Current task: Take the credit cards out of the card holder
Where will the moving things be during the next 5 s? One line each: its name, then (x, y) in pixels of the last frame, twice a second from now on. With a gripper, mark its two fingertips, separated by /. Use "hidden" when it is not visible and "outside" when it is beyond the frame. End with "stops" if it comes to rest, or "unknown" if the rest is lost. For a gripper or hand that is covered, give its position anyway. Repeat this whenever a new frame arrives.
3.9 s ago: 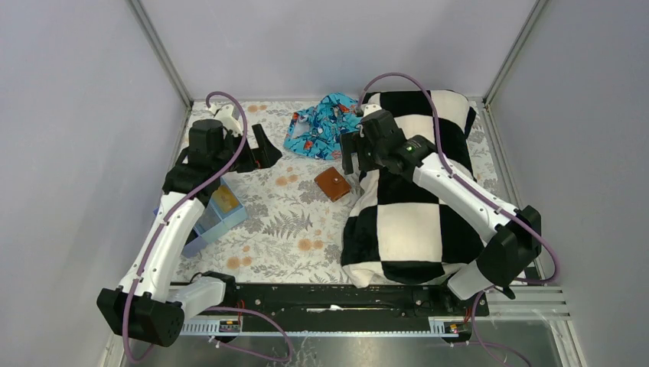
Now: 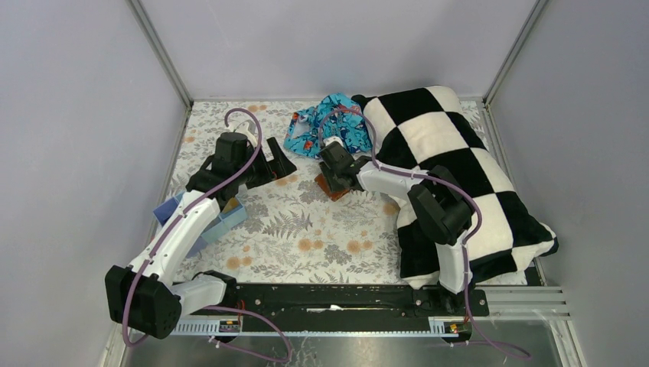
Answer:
brown leather card holder: (333, 183) (333, 180) (333, 179) (333, 178) (330, 186) (329, 203) (331, 223) stops
robot's left gripper: (271, 176)/(295, 167) (271, 177)/(295, 167) (272, 178)/(296, 169) (274, 179)/(297, 170) (275, 181)/(298, 172) (283, 187)/(306, 180) (301, 203)/(319, 192) (316, 206)/(329, 191) (321, 213)/(333, 196) stops
robot's right gripper: (333, 186)/(343, 182) (334, 180)/(344, 175) (331, 174)/(338, 170) (337, 173)/(337, 172) (335, 177)/(335, 177) (331, 194)/(331, 194) (328, 216)/(328, 216) (332, 213)/(336, 213) (333, 218)/(339, 218) (330, 220)/(338, 217) (334, 217)/(342, 214)

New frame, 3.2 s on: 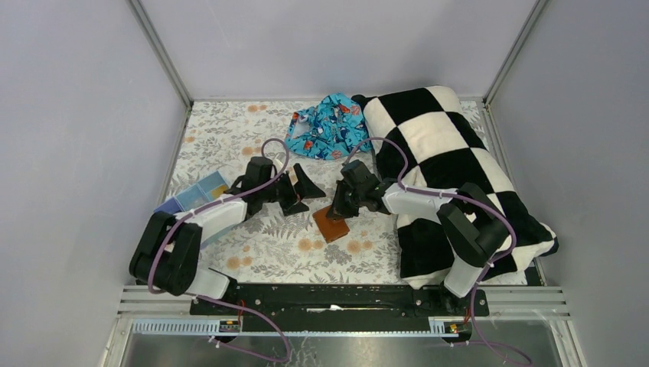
brown leather card holder: (331, 224) (331, 224) (331, 224) (332, 222) (333, 220) (333, 218) (337, 213) (339, 209) (331, 214) (327, 219) (326, 222)
robot's left gripper: (309, 207)/(325, 194) (318, 208)/(331, 192) (321, 213)/(333, 196) (321, 212)/(333, 195) (320, 212)/(333, 195) (320, 212)/(333, 194) (321, 212)/(334, 196) (319, 218)/(333, 201) (314, 201)/(331, 187) (320, 214)/(333, 197) (319, 216)/(333, 198)
robot's right gripper: (328, 215)/(328, 215) (335, 213)/(340, 213) (329, 222)/(338, 220) (332, 218)/(339, 216) (335, 216)/(343, 213) (335, 215)/(341, 212) (338, 210)/(338, 210) (343, 199)/(343, 199) (331, 214)/(331, 214) (327, 220)/(327, 220) (330, 220)/(330, 220)

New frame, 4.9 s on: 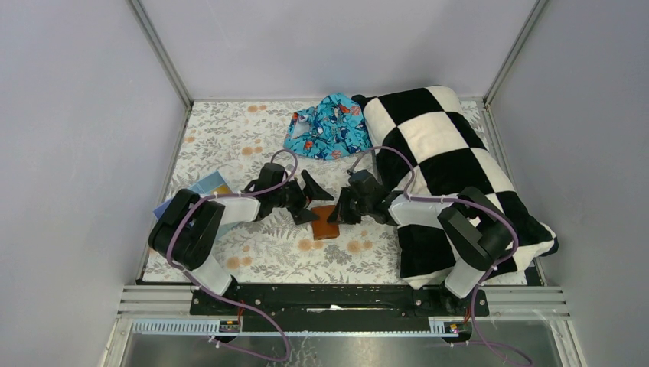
robot's left gripper: (319, 216)/(333, 198) (319, 216)/(334, 198) (331, 196)/(343, 180) (333, 212)/(347, 194) (330, 211)/(346, 193) (328, 208)/(344, 192) (323, 205)/(339, 188) (330, 210)/(342, 192) stops
robot's right gripper: (329, 220)/(329, 220) (335, 220)/(335, 220) (336, 221)/(336, 221) (336, 221)/(336, 221) (338, 221)/(338, 221) (344, 219)/(344, 219) (337, 211)/(342, 211) (334, 217)/(345, 216) stops

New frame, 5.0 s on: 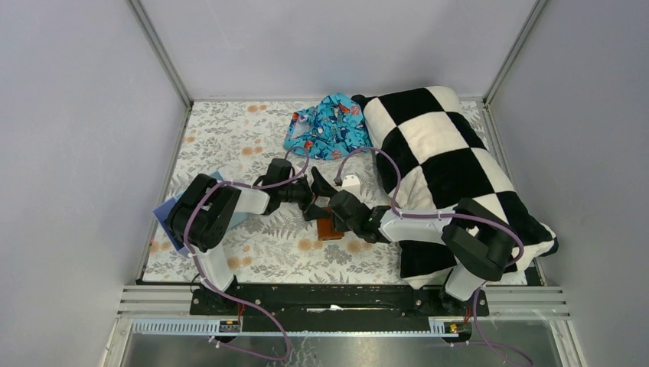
robot's left gripper: (330, 214)/(342, 196) (330, 215)/(342, 197) (328, 214)/(340, 196) (324, 189)/(342, 175) (319, 194)/(339, 181) (320, 196)/(340, 183) (321, 197)/(341, 184) (305, 191)/(325, 177) (306, 196)/(325, 183) (309, 191)/(327, 179) (316, 197)/(331, 183)
robot's right gripper: (334, 219)/(342, 218) (339, 222)/(345, 222) (350, 219)/(358, 220) (351, 219)/(363, 221) (339, 220)/(357, 221) (344, 219)/(356, 219) (354, 222)/(354, 222) (338, 209)/(338, 209) (332, 212)/(332, 212) (331, 210)/(331, 210) (341, 212)/(341, 212)

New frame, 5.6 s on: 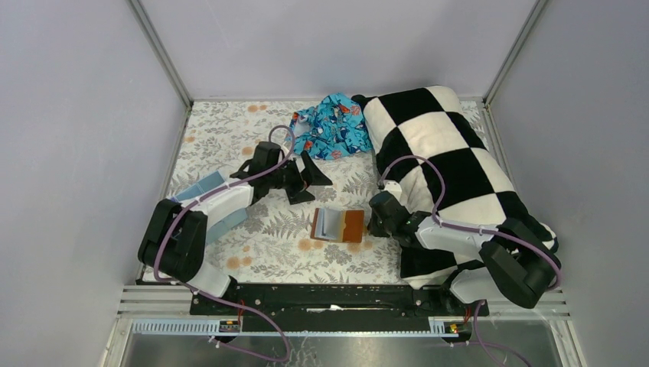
robot's left gripper: (315, 197)/(331, 182) (318, 201)/(334, 187) (318, 203)/(334, 188) (316, 205)/(333, 190) (317, 208)/(334, 194) (324, 215)/(341, 202) (326, 218)/(345, 205) (321, 219)/(342, 206) (324, 223)/(345, 211) (335, 220)/(355, 208) (351, 217)/(369, 205)
robot's right gripper: (371, 226)/(371, 226) (369, 221)/(377, 221) (351, 206)/(370, 206) (335, 210)/(339, 209) (352, 225)/(354, 225) (354, 223)/(356, 223) (352, 222)/(355, 223) (352, 222)/(355, 223) (352, 222)/(355, 223) (353, 223)/(356, 223) (365, 218)/(374, 221)

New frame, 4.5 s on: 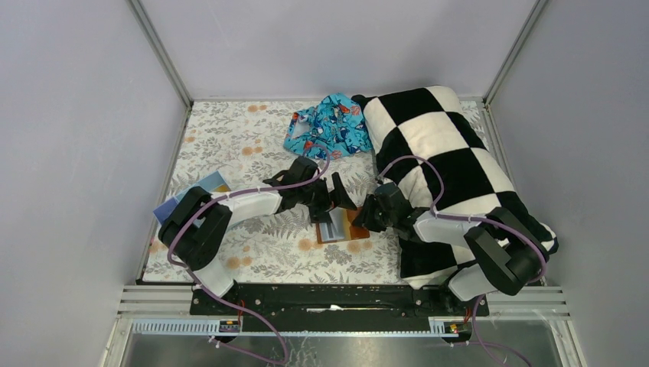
robot's left gripper: (336, 220)/(356, 208) (352, 218)/(369, 206) (354, 223)/(373, 211) (348, 209)/(367, 199) (329, 201)/(349, 191) (319, 209)/(341, 201) (327, 219)/(349, 211) (330, 221)/(351, 213) (329, 227)/(352, 220) (331, 226)/(354, 219) (342, 223)/(362, 213)
robot's right gripper: (353, 223)/(357, 223) (366, 218)/(375, 220) (369, 220)/(375, 221) (354, 223)/(356, 223) (354, 213)/(356, 213) (353, 214)/(355, 215) (359, 215)/(362, 215) stops

